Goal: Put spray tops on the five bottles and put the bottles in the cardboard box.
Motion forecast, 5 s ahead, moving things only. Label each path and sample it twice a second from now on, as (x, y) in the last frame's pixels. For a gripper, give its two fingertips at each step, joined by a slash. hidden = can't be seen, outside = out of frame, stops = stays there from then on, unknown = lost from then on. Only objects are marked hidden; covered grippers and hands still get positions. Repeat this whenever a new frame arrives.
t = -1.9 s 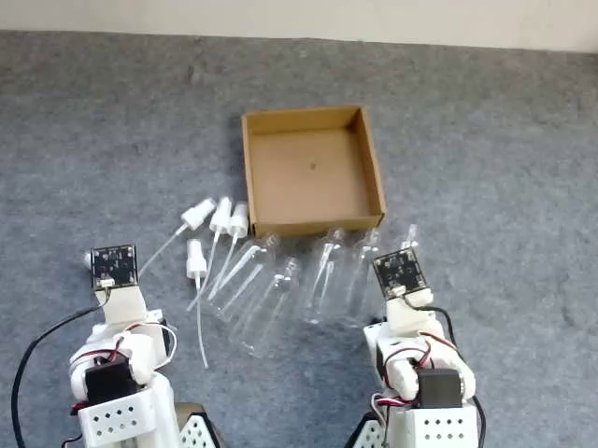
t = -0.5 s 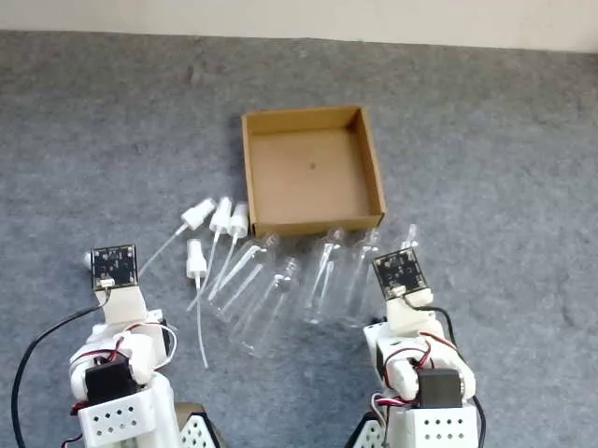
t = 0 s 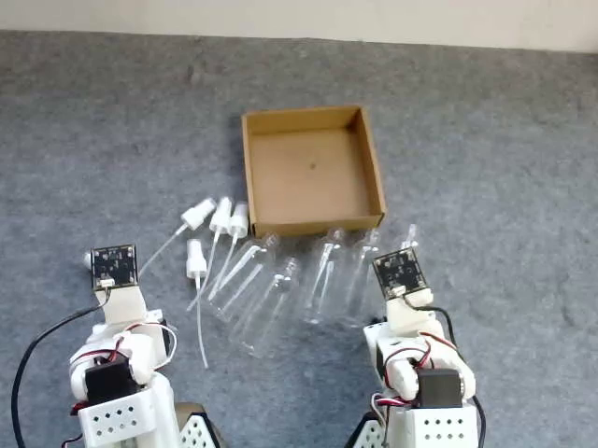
clear plastic bottle: (406, 273) (406, 273) (405, 271) hidden hidden (422, 264) (430, 259) (435, 256) stops
white spray top with tube: (120, 284) (120, 284) (120, 284) (120, 284) (120, 284) (120, 284) (120, 284) (120, 284) (121, 282) (109, 276) hidden
left gripper: (125, 301)/(135, 300) (125, 301)/(135, 300) (128, 300)/(137, 300) (131, 300)/(140, 301) (134, 301)/(143, 302) (134, 301)/(143, 302) (119, 301)/(130, 303) (89, 286)/(104, 286) (69, 273)/(92, 259) (80, 274)/(102, 257) (71, 263)/(92, 255)
right gripper: (386, 306)/(395, 303) (386, 306)/(395, 303) (376, 311)/(397, 302) (391, 288)/(422, 282) (406, 266)/(447, 261) (404, 258)/(448, 261) (416, 268)/(454, 261) (427, 277)/(457, 261) stops

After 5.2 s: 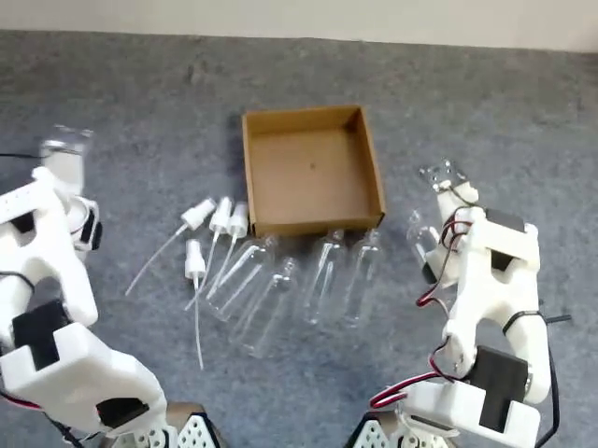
clear plastic bottle: (434, 256) (434, 256) (434, 256) (458, 259) (473, 258) (474, 258) hidden (432, 213) (353, 238) (274, 264) (242, 275)
white spray top with tube: hidden hidden hidden (93, 271) (118, 269) (160, 266) (157, 259) (149, 243) (151, 210) (152, 177) (165, 175)
left gripper: (65, 259)/(86, 256) (62, 261)/(79, 265) (62, 262)/(79, 268) (78, 248)/(97, 253) (114, 240)/(133, 245) (154, 241)/(174, 246) (149, 227)/(170, 231) (136, 194)/(159, 194) (122, 173)/(148, 166) (107, 152)/(137, 137) (119, 157)/(151, 141)
right gripper: (428, 279)/(457, 262) (428, 279)/(457, 262) (428, 279)/(457, 262) (449, 276)/(480, 270) (460, 268)/(494, 270) (455, 259)/(492, 265) (444, 240)/(481, 245) (416, 201)/(453, 201) (332, 241)/(371, 227) (248, 282)/(289, 254) (216, 297)/(256, 263)

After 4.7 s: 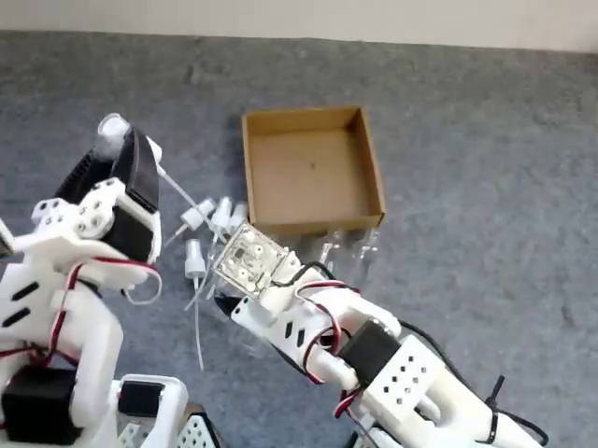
clear plastic bottle: (243, 274) (242, 276) (241, 269) (247, 240) (248, 241) (245, 249) (246, 254) (246, 258) stops
white spray top with tube: (152, 163) (173, 183) (207, 210) (237, 189) (240, 198) (232, 208) (229, 216) (229, 222) (228, 222) (232, 220) (234, 219)
left gripper: (101, 144)/(133, 126) (131, 166)/(163, 151) (178, 187)/(207, 179) (200, 207)/(227, 201) (192, 209)/(218, 205) (139, 148)/(172, 142) (156, 154)/(188, 150) (179, 171)/(210, 171) (159, 164)/(190, 161) (173, 170)/(203, 170) (180, 170)/(209, 171)
right gripper: (214, 298)/(256, 264) (217, 296)/(257, 262) (216, 282)/(257, 250) (228, 252)/(265, 214) (225, 247)/(262, 207) (218, 253)/(255, 212) (216, 259)/(254, 217) stops

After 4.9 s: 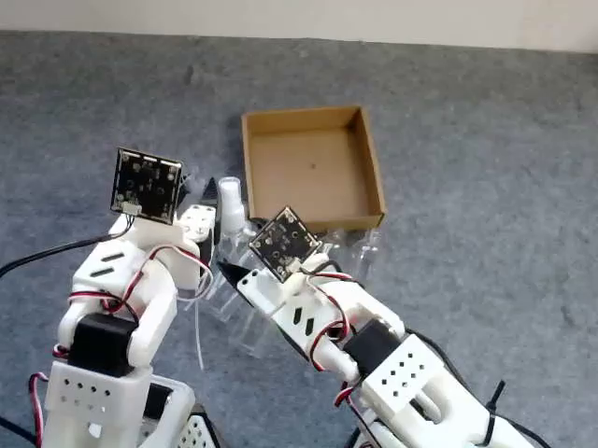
clear plastic bottle: (243, 259) (243, 259) (243, 260) (244, 261) (245, 262) (249, 252) (260, 201) (256, 183) (250, 173) (244, 163) (243, 168)
white spray top with tube: (235, 219) (231, 219) (230, 221) (232, 223) (233, 224) (239, 214) (252, 159) (249, 141) (243, 131) (237, 116) (236, 122)
left gripper: (184, 175)/(213, 177) (165, 148)/(195, 147) (175, 151)/(206, 150) (190, 163)/(220, 163) (195, 167)/(223, 168) (173, 169)/(204, 170) (176, 210)/(205, 207) (193, 217)/(223, 217) (203, 215)/(236, 217) (193, 218)/(239, 224) (189, 218)/(253, 231)
right gripper: (216, 261)/(253, 219) (216, 261)/(253, 219) (215, 264)/(253, 223) (215, 267)/(253, 225) (215, 268)/(253, 226) (223, 257)/(260, 217) (234, 201)/(275, 173) (228, 184)/(272, 161) (220, 174)/(266, 155) (214, 161)/(262, 141) (212, 165)/(260, 145)

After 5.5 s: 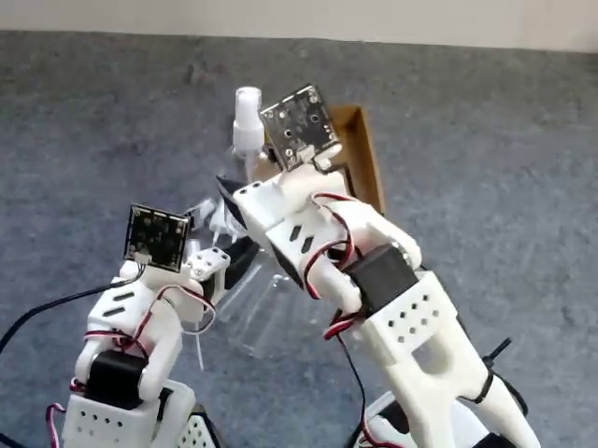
clear plastic bottle: (250, 182) (274, 125) (275, 121) (272, 122) (271, 123) (270, 123) hidden hidden hidden (269, 122) (269, 122)
white spray top with tube: (249, 137) (276, 86) (274, 90) (270, 92) (269, 92) (268, 91) hidden hidden hidden (268, 91) (268, 91)
left gripper: (191, 217)/(259, 243) (183, 215)/(199, 218) (171, 203)/(180, 218) (171, 203)/(180, 218) (171, 203)/(180, 218) (171, 203)/(180, 218) (171, 203)/(180, 218) (171, 203)/(180, 218) (171, 204)/(181, 219) (172, 208)/(181, 221) (172, 222)/(182, 228)
right gripper: (216, 175)/(268, 154) (249, 113)/(292, 103) (249, 105)/(290, 99) (247, 105)/(288, 101) (246, 105)/(288, 102) (243, 111)/(287, 105) (241, 119)/(287, 109) (242, 101)/(287, 91) (274, 121)/(319, 109) (324, 180)/(366, 165) (349, 252)/(388, 244)

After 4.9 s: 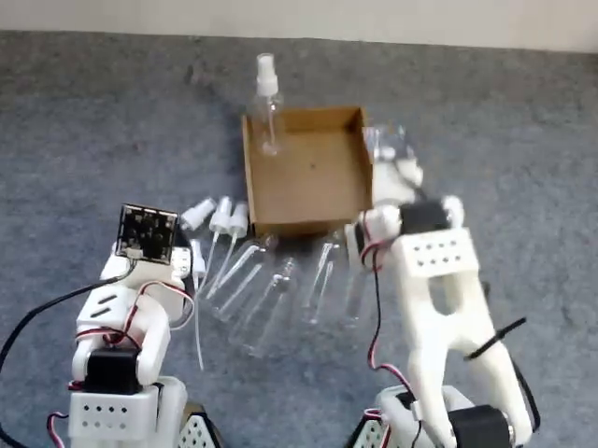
clear plastic bottle: (361, 279) (361, 279) (416, 283) (468, 290) (467, 294) (469, 293) (475, 291) (480, 286) (476, 280) (470, 278) (470, 277)
white spray top with tube: (179, 232) (179, 232) (179, 232) (179, 232) (168, 231) (141, 226) (136, 239) (163, 279) (165, 284) stops
left gripper: (172, 220)/(182, 227) (172, 227)/(183, 232) (139, 230)/(153, 235) (152, 218)/(171, 228) (172, 207)/(191, 220) (142, 202)/(162, 212) (136, 211)/(156, 219) (159, 251)/(179, 258) (161, 256)/(181, 263) stops
right gripper: (349, 245)/(389, 237) (347, 280)/(383, 273) (398, 286)/(435, 284) (448, 297)/(485, 297) (450, 303)/(486, 303) (452, 303)/(488, 303) (457, 296)/(494, 298) (464, 271)/(505, 277) (462, 254)/(509, 262) (457, 252)/(508, 260) (455, 256)/(507, 264)

